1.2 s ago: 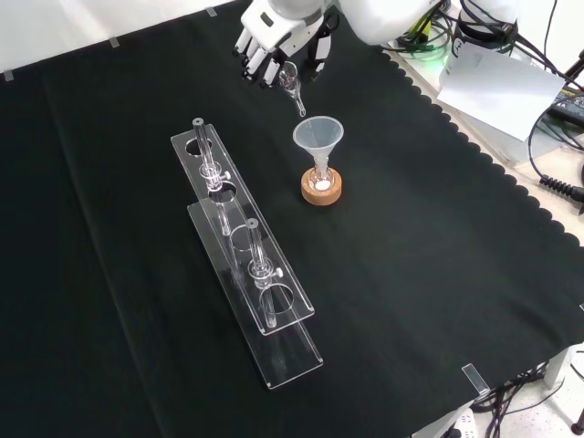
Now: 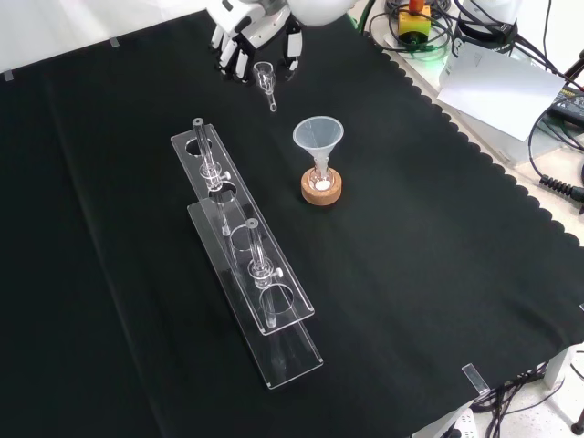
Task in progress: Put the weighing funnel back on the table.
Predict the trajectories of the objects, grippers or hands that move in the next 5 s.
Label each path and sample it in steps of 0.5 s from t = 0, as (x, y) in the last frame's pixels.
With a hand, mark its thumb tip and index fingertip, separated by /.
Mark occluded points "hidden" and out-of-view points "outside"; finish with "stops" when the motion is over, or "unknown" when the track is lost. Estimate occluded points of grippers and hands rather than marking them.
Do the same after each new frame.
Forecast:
glass weighing funnel: (266, 82) (254, 91) (244, 100) (240, 112) (235, 124) (229, 134) (226, 140) (224, 145) (223, 148) stops
white five-fingered robot hand: (288, 77)/(240, 81) (276, 86)/(230, 89) (266, 95)/(220, 98) (261, 107)/(216, 110) (254, 120)/(211, 122) (249, 130)/(206, 131) (246, 137)/(204, 137) (244, 143)/(202, 142) (243, 146)/(201, 145) (242, 146)/(200, 145) (242, 140)/(187, 138)

